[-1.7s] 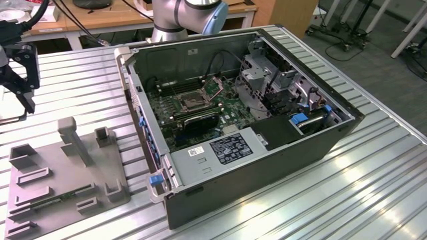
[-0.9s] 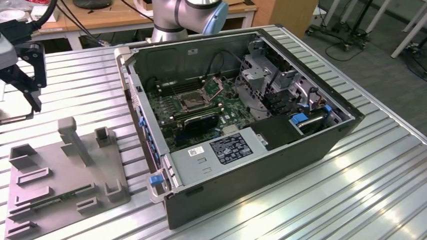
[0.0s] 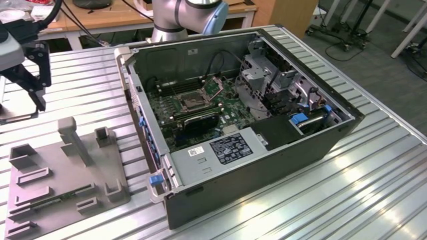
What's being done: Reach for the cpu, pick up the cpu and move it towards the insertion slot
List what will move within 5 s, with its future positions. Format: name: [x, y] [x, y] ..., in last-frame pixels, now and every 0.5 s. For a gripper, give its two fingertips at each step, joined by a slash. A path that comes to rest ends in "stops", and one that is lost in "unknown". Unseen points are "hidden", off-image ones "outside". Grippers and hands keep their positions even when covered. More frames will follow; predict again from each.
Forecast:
square silver CPU: [19, 109] [22, 109] [24, 109] [26, 109] [28, 108] [30, 108] [32, 107] [33, 107] [34, 107] stops
gripper: [42, 107]/[8, 114] [45, 107]/[11, 114] [47, 106]/[13, 113] [50, 106]/[15, 113] [51, 105]/[17, 112] [53, 105]/[19, 112] [54, 105]/[20, 112] [55, 105]/[22, 111] [56, 104]/[23, 111] stops

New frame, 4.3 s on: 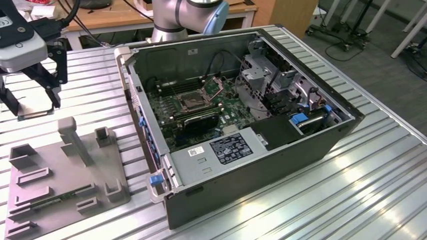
square silver CPU: [35, 107] [37, 106] [38, 106] [40, 105] [44, 105] [47, 104] [51, 103] [55, 103] [57, 102] [60, 102] [62, 101]
gripper: [57, 104]/[24, 111] [59, 104]/[26, 111] [60, 104]/[27, 110] [62, 103]/[30, 110] [65, 102]/[33, 109] [68, 102]/[36, 108] [72, 101]/[40, 108] [75, 100]/[44, 107] [77, 100]/[46, 106] [79, 100]/[48, 106] [81, 99]/[50, 105]

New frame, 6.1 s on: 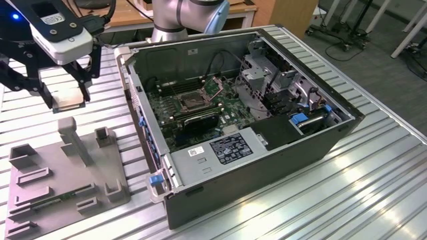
square silver CPU: [68, 100] [71, 99] [74, 99] [77, 98] [79, 97] [82, 97] [85, 96] [87, 96] [90, 95] [93, 95] [95, 94]
gripper: [87, 98]/[56, 104] [90, 97]/[59, 104] [92, 97]/[62, 103] [95, 96]/[65, 102] [97, 96]/[68, 102] [100, 95]/[71, 101] [102, 95]/[73, 101] [105, 94]/[76, 100] [107, 94]/[79, 99] [110, 93]/[81, 99] [112, 93]/[84, 98]

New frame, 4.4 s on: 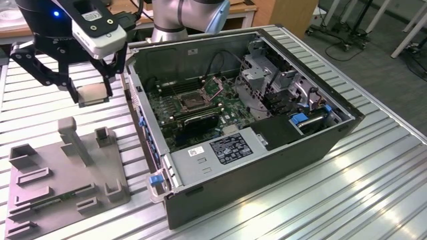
square silver CPU: [92, 95] [95, 94] [97, 94] [102, 93] [106, 92] [111, 91] [114, 90] [118, 90] [121, 89] [124, 88] [127, 87]
gripper: [109, 93]/[81, 99] [111, 93]/[83, 99] [114, 92]/[86, 98] [117, 92]/[90, 97] [122, 91]/[95, 96] [126, 90]/[99, 95] [130, 89]/[103, 94] [133, 88]/[107, 94] [136, 88]/[110, 93] [139, 87]/[113, 92] [141, 87]/[116, 92]

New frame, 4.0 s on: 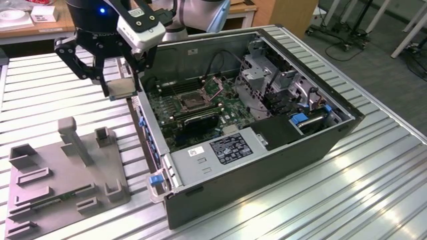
square silver CPU: [121, 89] [124, 88] [127, 87] [129, 87] [132, 86] [134, 86] [137, 85] [139, 85] [142, 84] [144, 83] [147, 83]
gripper: [136, 88]/[110, 93] [139, 87]/[113, 92] [141, 87]/[116, 92] [144, 86]/[118, 91] [146, 86]/[121, 91] [148, 85]/[123, 90] [150, 85]/[126, 90] [153, 84]/[128, 89] [155, 84]/[131, 89] [157, 83]/[133, 88] [160, 83]/[136, 88]

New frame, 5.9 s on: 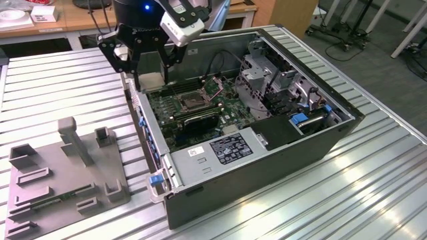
square silver CPU: [151, 82] [155, 81] [159, 80] [164, 79] [171, 77] [175, 76] [177, 76] [178, 76] [179, 76] [180, 75] [183, 73]
gripper: [164, 82]/[140, 87] [167, 81]/[144, 86] [172, 81]/[149, 85] [176, 80]/[153, 84] [182, 78]/[160, 82] [187, 77]/[166, 81] [188, 76]/[167, 80] [189, 76]/[167, 80] [189, 76]/[167, 80] [191, 75]/[170, 79] [194, 73]/[173, 76]

